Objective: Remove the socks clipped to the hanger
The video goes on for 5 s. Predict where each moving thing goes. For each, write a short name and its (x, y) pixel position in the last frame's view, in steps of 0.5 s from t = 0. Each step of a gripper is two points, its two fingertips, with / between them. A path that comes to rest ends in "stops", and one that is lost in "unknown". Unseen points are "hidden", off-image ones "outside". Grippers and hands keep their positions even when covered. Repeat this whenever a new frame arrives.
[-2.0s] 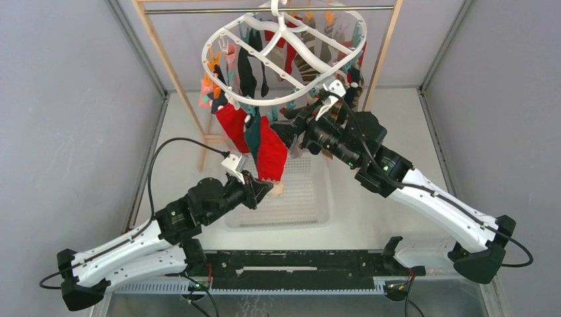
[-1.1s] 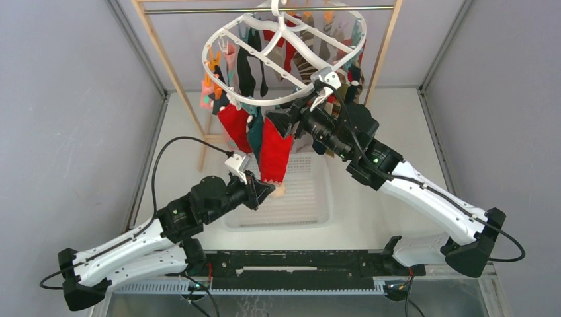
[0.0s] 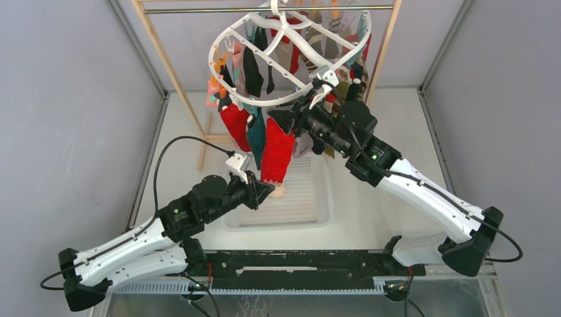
red and beige sock: (277, 153) (271, 178) (270, 182) (268, 180) (263, 175) (259, 171) (258, 171) (259, 182) (260, 191) stops
grey sock with striped cuff: (303, 134) (302, 132) (301, 132) (305, 129) (311, 128) (317, 127) stops
dark teal sock: (256, 137) (258, 137) (258, 137) (261, 139) (268, 140) (277, 140) (283, 137) (286, 138) (288, 139) (281, 138) (280, 139)
robot's left gripper: (272, 185)/(273, 186) (270, 185)/(271, 185) (271, 185)/(272, 186) (269, 183)/(270, 184) (262, 178)/(264, 178) (258, 170)/(260, 170) (255, 175)/(261, 176) (253, 190)/(260, 190) (247, 192)/(265, 191) stops
robot's right gripper: (270, 109)/(276, 105) (271, 108)/(276, 105) (272, 109)/(278, 105) (273, 122)/(289, 112) (288, 143)/(304, 133) (301, 162)/(317, 152) (307, 172)/(322, 162) (309, 182)/(324, 172) (307, 190)/(322, 180) (305, 194)/(321, 185) (305, 194)/(320, 185)

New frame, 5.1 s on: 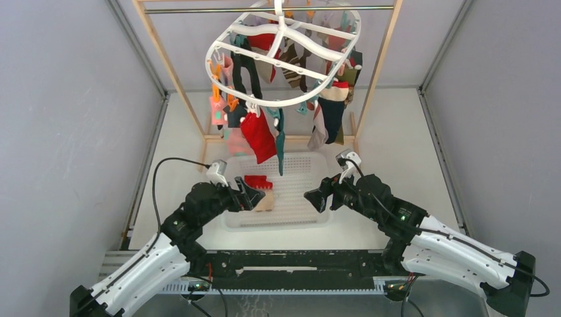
grey sock with striped cuff: (318, 126) (316, 126) (313, 127) (311, 128) (309, 129) stops
dark teal sock: (280, 139) (276, 139) (272, 139) (270, 139) (269, 139) (267, 139) (265, 137) (265, 137) (265, 134) (267, 132) (269, 130)
robot's left gripper: (246, 194)/(263, 193) (245, 195)/(263, 195) (244, 196)/(262, 196) (244, 196)/(261, 196) (244, 195)/(261, 195) (255, 191)/(271, 197) (281, 184)/(302, 197) (281, 164)/(305, 175) (284, 154)/(308, 163) (286, 148)/(310, 157) (292, 144)/(313, 152)
robot's right gripper: (305, 194)/(320, 185) (312, 186)/(329, 179) (330, 165)/(346, 161) (309, 164)/(323, 155) (302, 158)/(318, 150) (313, 162)/(331, 153) (324, 166)/(342, 159) (333, 168)/(351, 161) (337, 171)/(355, 164) (342, 173)/(360, 167) (344, 175)/(362, 169)

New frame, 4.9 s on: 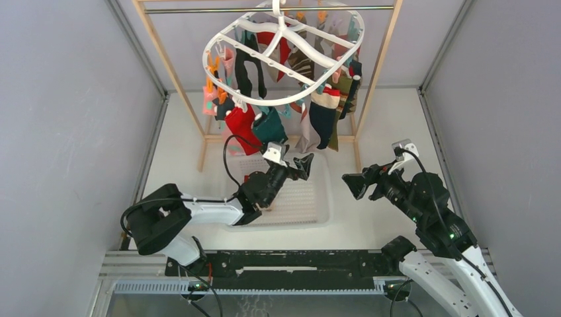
grey sock with striped cuff: (307, 130) (307, 132) (307, 135) (304, 139) (301, 143) (297, 145) (292, 146) (289, 149) (285, 150) stops
dark teal sock: (269, 130) (265, 134) (264, 137) (268, 135) (264, 135) (260, 135) (256, 134) (250, 133) (245, 132) stops
robot's left gripper: (290, 145)/(312, 153) (303, 144)/(308, 145) (307, 150)/(307, 150) (299, 156)/(299, 156) (296, 159)/(296, 159) (293, 160)/(293, 160) (287, 161)/(287, 161) (285, 165)/(285, 165) stops
robot's right gripper: (344, 175)/(362, 169) (345, 176)/(363, 170) (345, 177)/(363, 171) (341, 176)/(359, 170) (334, 150)/(351, 141) (321, 132)/(340, 120) (309, 124)/(326, 110) (301, 122)/(312, 105) (289, 116)/(299, 100) (276, 113)/(290, 98) (273, 108)/(288, 95)

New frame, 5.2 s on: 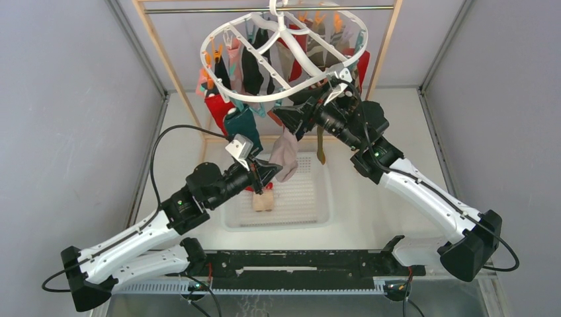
grey sock with striped cuff: (284, 151) (286, 151) (287, 151) (288, 151) (286, 154) (282, 172) (283, 171) (287, 172) (297, 169) (307, 175) (306, 180)
dark teal sock: (243, 131) (247, 131) (251, 132) (255, 134) (253, 133) (256, 134) (259, 134) (261, 134) (263, 133) (273, 131) (277, 132)
robot's left gripper: (281, 165)/(281, 165) (283, 166)/(283, 166) (283, 166)/(283, 166) (283, 165)/(283, 165) (284, 166)/(284, 166) (284, 166)/(284, 166) (284, 166)/(284, 166) (289, 164)/(289, 164) (301, 161)/(301, 161) (311, 171)/(311, 171) (311, 179)/(313, 181)
robot's right gripper: (273, 108)/(288, 95) (274, 104)/(289, 90) (277, 102)/(288, 91) (279, 100)/(286, 94) (281, 100)/(285, 96) (282, 101)/(287, 97) (281, 105)/(294, 95) (297, 131)/(312, 121) (317, 155)/(334, 147) (322, 165)/(339, 158) (325, 173)/(341, 167)

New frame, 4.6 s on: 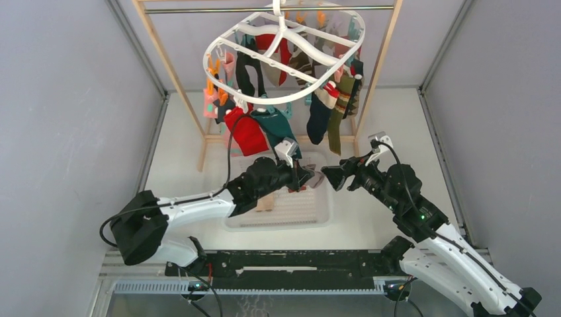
grey sock with striped cuff: (309, 178) (304, 182) (298, 185) (293, 189) stops
dark teal sock: (277, 130) (276, 133) (276, 136) (275, 138) (277, 139) (278, 139) (278, 139) (277, 139) (275, 139) (270, 142) (270, 143)
robot's left gripper: (313, 173)/(313, 173) (307, 184)/(310, 186) (296, 191)/(313, 201) (285, 200)/(302, 212) (265, 204)/(283, 215) (260, 203)/(278, 212) (257, 203)/(275, 212) stops
robot's right gripper: (323, 167)/(340, 161) (325, 175)/(341, 169) (324, 181)/(340, 176) (320, 188)/(336, 182) (318, 190)/(334, 184) (312, 182)/(329, 174) (305, 163)/(321, 154) (289, 155)/(301, 144) (282, 161)/(289, 152) (285, 160)/(285, 160) (286, 163)/(286, 163)

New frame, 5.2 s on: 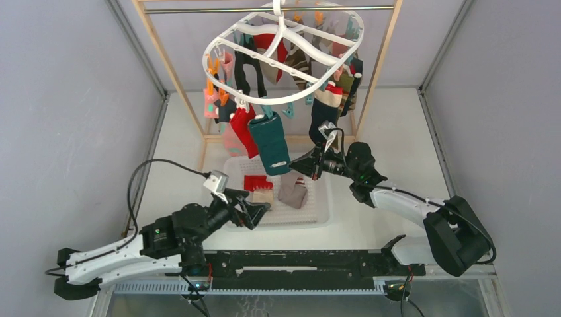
dark teal sock: (270, 143) (273, 142) (275, 143) (279, 144) stops
robot's left gripper: (250, 193)/(270, 203) (246, 168)/(268, 182) (244, 142)/(269, 155) (232, 126)/(258, 137) (241, 120)/(267, 132) (245, 111)/(270, 124) (257, 108)/(277, 128) (258, 101)/(277, 117) (259, 94)/(276, 108) (262, 92)/(275, 103) (265, 94)/(272, 100)
robot's right gripper: (288, 163)/(288, 163) (294, 164)/(294, 164) (296, 165)/(296, 165) (299, 165)/(299, 165) (300, 165)/(300, 165) (302, 166)/(302, 166) stops

